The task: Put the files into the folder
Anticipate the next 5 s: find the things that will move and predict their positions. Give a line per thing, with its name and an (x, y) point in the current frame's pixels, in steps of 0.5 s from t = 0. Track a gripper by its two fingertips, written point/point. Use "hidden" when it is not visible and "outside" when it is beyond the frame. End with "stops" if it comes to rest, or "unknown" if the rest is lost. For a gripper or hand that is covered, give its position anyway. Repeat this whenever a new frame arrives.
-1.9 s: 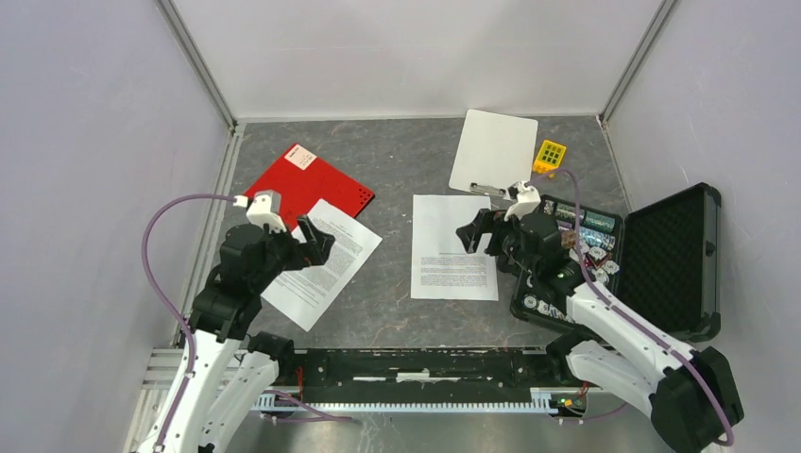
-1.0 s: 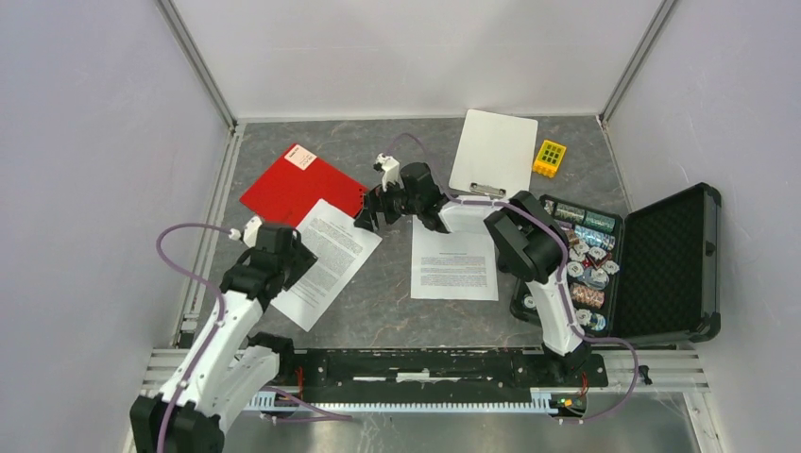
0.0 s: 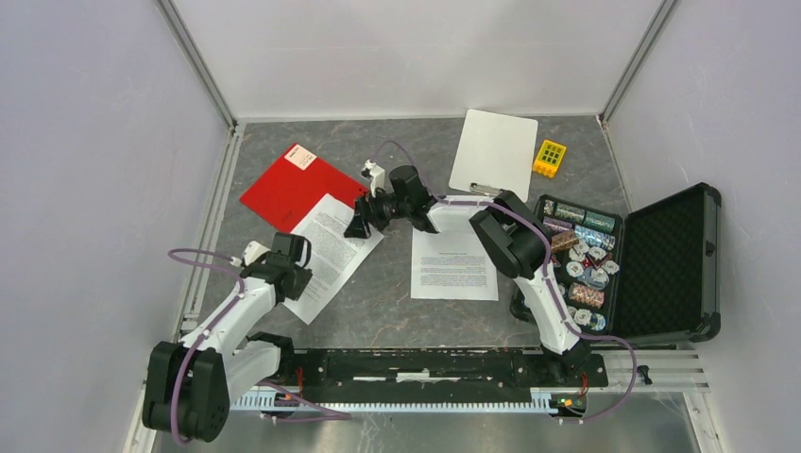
printed paper sheet: (319, 259) (328, 252) (343, 256) (362, 267) (373, 274) (369, 268) (320, 238) (255, 212) (245, 236) (251, 238) (253, 237)
robot's left gripper: (300, 287)/(304, 280) (302, 284)/(305, 278) (311, 243)/(332, 232) (323, 226)/(349, 233) (342, 231)/(361, 247) (351, 243)/(351, 243) (299, 219)/(299, 219) (244, 218)/(244, 218) (241, 226)/(241, 226) (250, 226)/(250, 226) (249, 226)/(249, 226)
robot's right gripper: (346, 234)/(359, 222) (358, 227)/(358, 226) (382, 225)/(382, 225) (399, 236)/(399, 236) (410, 240)/(410, 240) (411, 236)/(410, 229) (404, 229)/(409, 201) (387, 238)/(388, 216) (365, 219)/(361, 207) (350, 210)/(345, 201) (361, 215)/(353, 205)

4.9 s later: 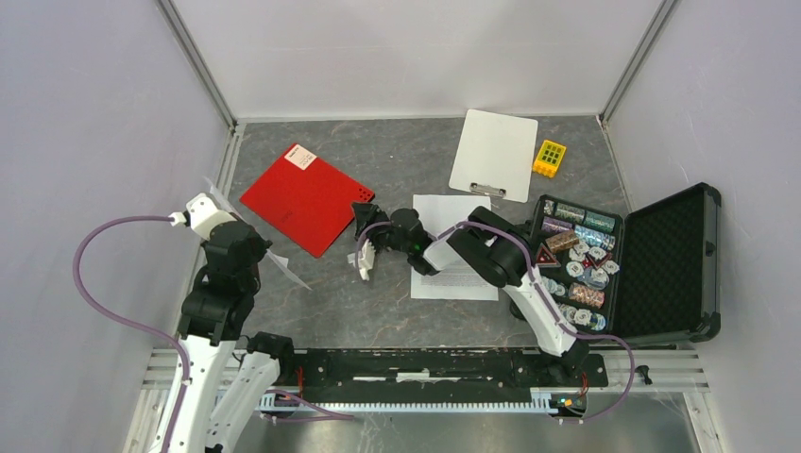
printed paper sheet: (253, 237) (253, 234) (252, 226) (222, 204) (201, 197) (237, 206) (287, 212) (313, 229) (338, 232) (366, 218) (354, 249)
red folder with black interior: (308, 200) (308, 200) (310, 201) (323, 211) (337, 215) (359, 220) (387, 227) (399, 242) stops
robot's left gripper: (250, 226)/(250, 226) (251, 226)/(251, 226) (251, 225)/(251, 225) (225, 203)/(225, 203) (200, 195)/(200, 195) (239, 207)/(239, 207) (287, 202)/(287, 202) (310, 214)/(310, 214) (339, 209)/(339, 209) (336, 205)/(336, 205) (311, 247)/(311, 247)
robot's right gripper: (358, 214)/(351, 205) (357, 213)/(350, 203) (349, 208)/(349, 206) (365, 218)/(365, 218) (390, 216)/(390, 216) (404, 221)/(404, 221) (433, 243)/(433, 243) (443, 264)/(460, 266) (445, 248)/(477, 237) (443, 241)/(467, 229) (394, 229)/(404, 222)

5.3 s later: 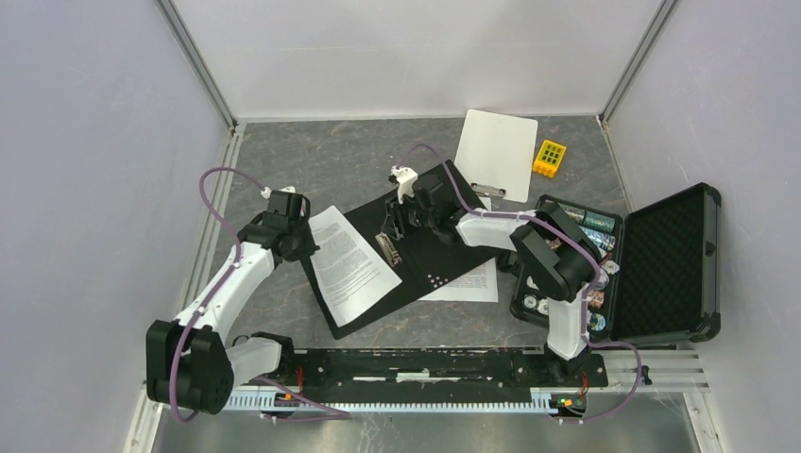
robot's left gripper: (311, 251)/(311, 251) (317, 255)/(317, 255) (317, 255)/(317, 255) (302, 259)/(324, 253) (317, 241)/(332, 235) (339, 258)/(345, 255) stops

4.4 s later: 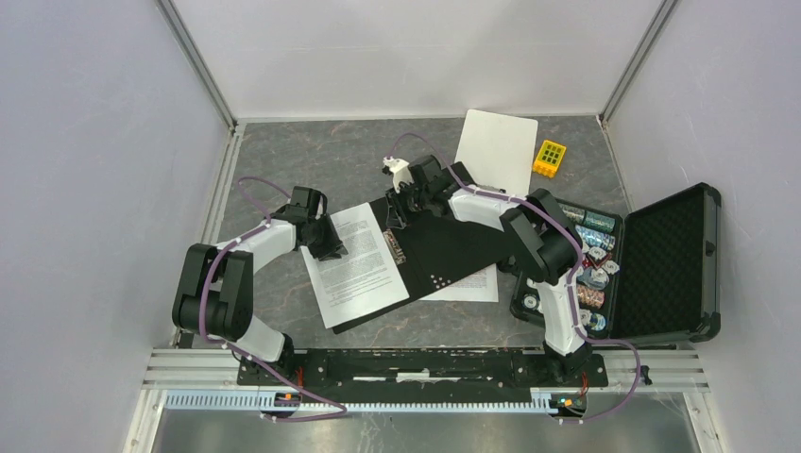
robot's left gripper: (340, 255)/(346, 252) (340, 255)/(346, 252) (341, 255)/(346, 252) (341, 255)/(346, 252) (341, 255)/(345, 252) (340, 255)/(345, 252) (340, 255)/(345, 252) (340, 255)/(346, 251) (305, 256)/(334, 240) (296, 273)/(326, 257) (304, 278)/(332, 260)
robot's right gripper: (389, 223)/(393, 220) (389, 226)/(391, 225) (389, 227)/(389, 227) (388, 229)/(388, 229) (388, 228)/(388, 228) (387, 239)/(394, 229) (387, 252)/(391, 242) (410, 279)/(413, 267) (406, 258)/(419, 241) (407, 255)/(428, 234) (408, 255)/(430, 234)

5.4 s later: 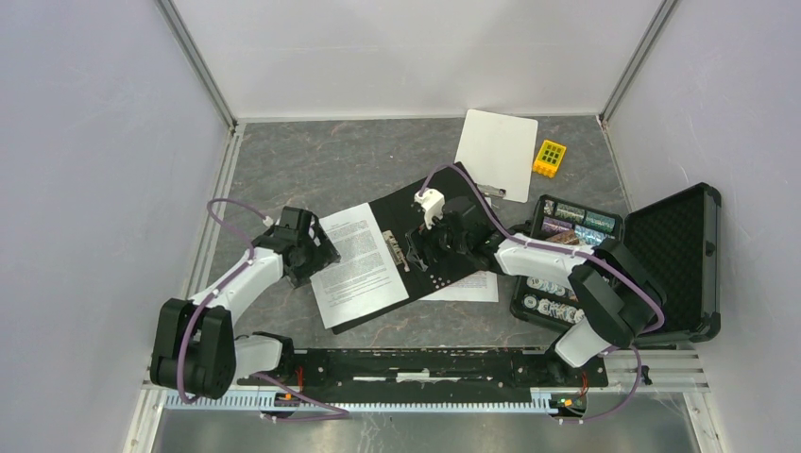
robot's left gripper: (310, 278)/(336, 260) (319, 277)/(343, 259) (310, 281)/(337, 262) (317, 282)/(343, 264) (315, 280)/(344, 263) (313, 205)/(329, 197) (323, 207)/(324, 207) (329, 210)/(330, 210) (332, 211)/(333, 211) stops
robot's right gripper: (408, 256)/(429, 237) (407, 260)/(426, 241) (407, 260)/(426, 242) (407, 262)/(427, 243) (408, 263)/(427, 244) (407, 280)/(420, 250) stops

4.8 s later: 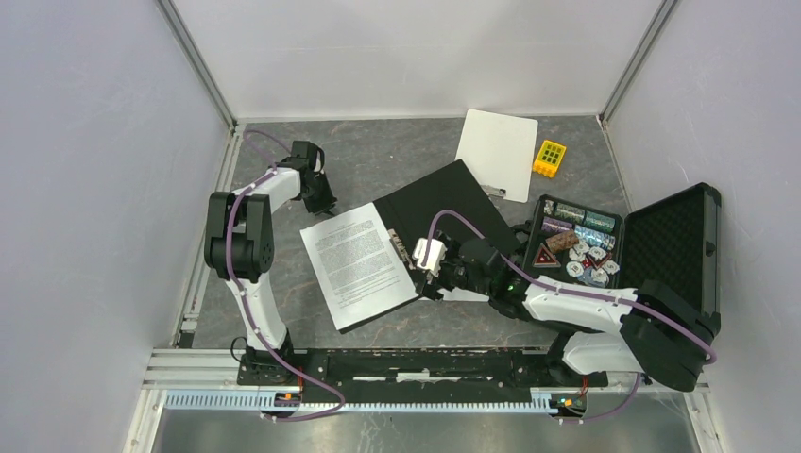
robot's left gripper: (334, 214)/(337, 213) (319, 215)/(329, 211) (321, 219)/(334, 212) (298, 242)/(326, 224) (309, 278)/(337, 259) (320, 283)/(348, 265) (323, 282)/(351, 265) (323, 283)/(351, 264) (327, 270)/(351, 255) (357, 251)/(357, 251) (361, 262)/(361, 262)
robot's right gripper: (414, 283)/(425, 249) (402, 301)/(407, 265) (406, 307)/(408, 272) (409, 284)/(422, 250) (416, 277)/(433, 245) (418, 274)/(435, 242) (417, 279)/(434, 249) (416, 283)/(420, 249) (419, 282)/(415, 252) (419, 277)/(416, 249) (417, 273)/(415, 246)

